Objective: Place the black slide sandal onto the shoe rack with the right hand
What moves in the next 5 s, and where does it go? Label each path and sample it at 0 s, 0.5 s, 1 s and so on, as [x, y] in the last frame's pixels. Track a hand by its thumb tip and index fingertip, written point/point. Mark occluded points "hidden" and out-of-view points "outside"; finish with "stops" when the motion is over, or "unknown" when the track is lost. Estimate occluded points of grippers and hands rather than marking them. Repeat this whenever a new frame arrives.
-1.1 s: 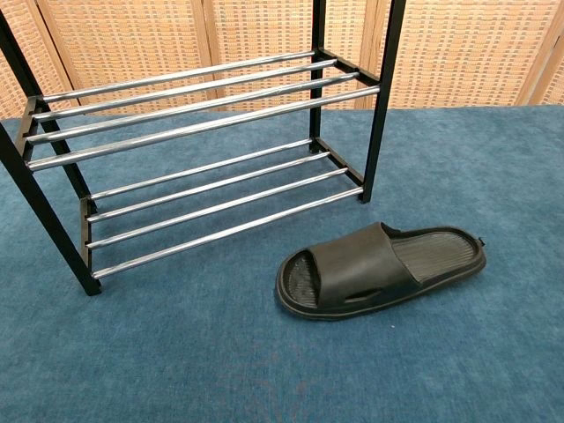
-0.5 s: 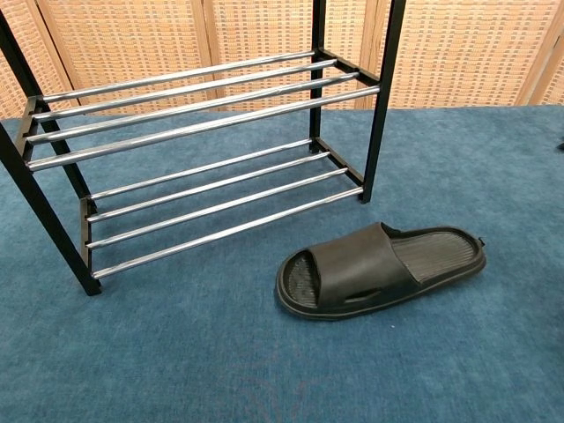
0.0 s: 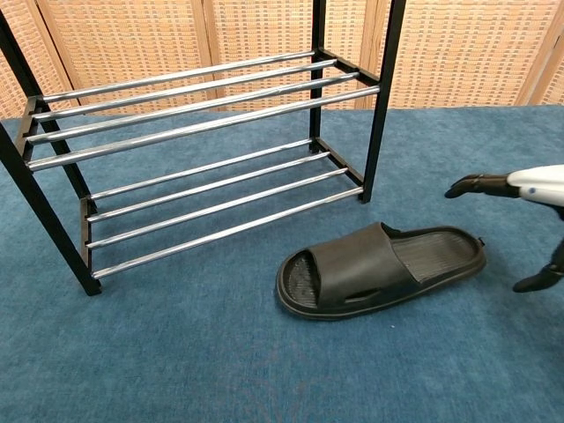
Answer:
black slide sandal: [377, 271] [377, 271] [378, 270] [378, 261] [362, 234] [322, 203] [290, 186] [289, 164] [297, 156] [293, 158] [284, 160]
five-fingered robot hand: [515, 289]/[446, 196] [477, 289]/[415, 212] [467, 292]/[415, 226] [466, 284]/[423, 224] [449, 268]/[418, 203] [394, 248]/[389, 185] [345, 232]/[360, 177] [324, 211]/[354, 165] [312, 201]/[354, 159] [299, 201]/[346, 159] [285, 202]/[335, 161]

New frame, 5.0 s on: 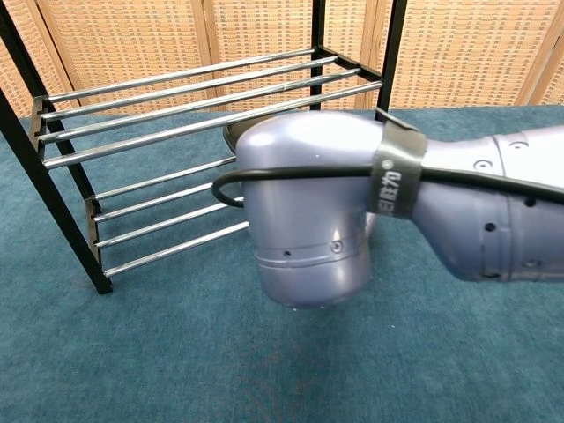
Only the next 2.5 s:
black slide sandal: [284, 160] hidden hidden [285, 176] stops
five-fingered robot hand: [285, 202]/[335, 161] [279, 207]/[330, 166] [278, 213]/[339, 158] [323, 204]/[370, 147] [378, 226]/[390, 153] [447, 244]/[418, 152]

